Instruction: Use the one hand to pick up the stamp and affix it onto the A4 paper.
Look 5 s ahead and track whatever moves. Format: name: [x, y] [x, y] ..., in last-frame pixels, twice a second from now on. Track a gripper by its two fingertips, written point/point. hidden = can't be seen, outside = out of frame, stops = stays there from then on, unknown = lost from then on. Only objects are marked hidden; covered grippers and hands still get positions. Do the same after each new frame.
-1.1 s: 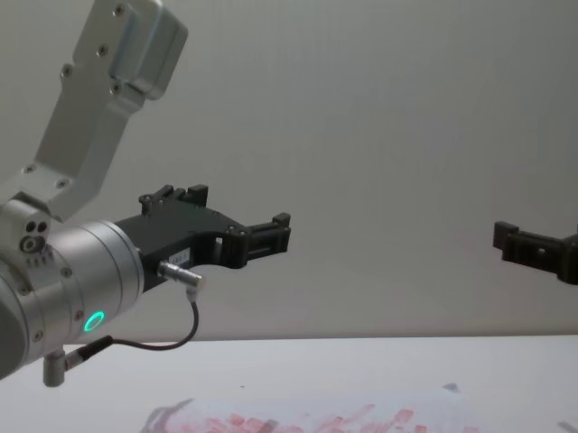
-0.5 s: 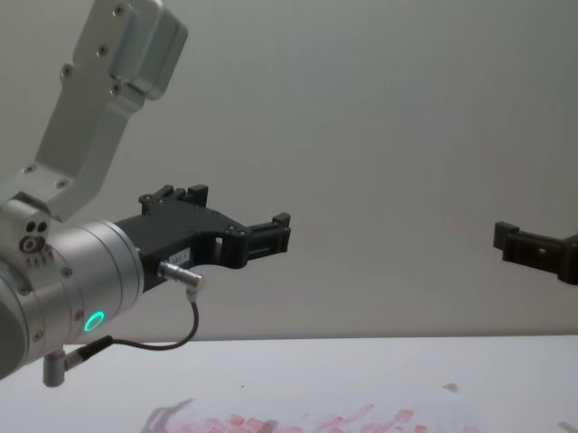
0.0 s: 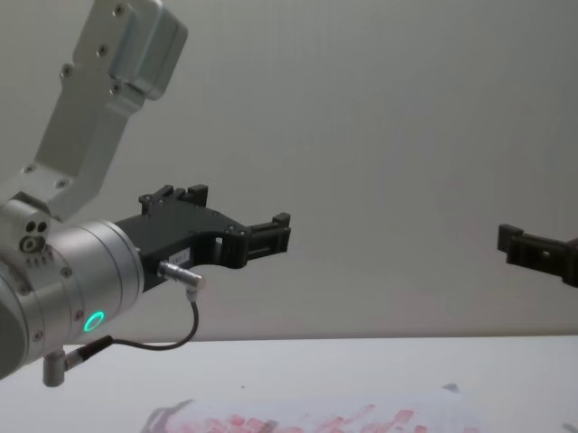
wooden stamp: hidden hidden hidden hidden hidden hidden hidden hidden [527, 327] [506, 357] [479, 394]
right gripper: [506, 237]/[576, 222] outside outside outside outside outside outside outside [511, 315]/[536, 306] [490, 347]/[513, 338] [463, 387]/[486, 379]

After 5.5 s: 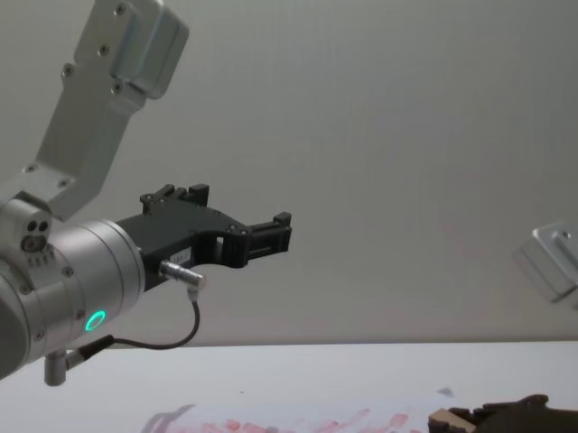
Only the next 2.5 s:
wooden stamp: [452, 430] [463, 361] [470, 319] hidden hidden hidden
right gripper: [436, 428]/[458, 419] [448, 353]/[471, 345] [455, 308]/[480, 300] outside outside outside

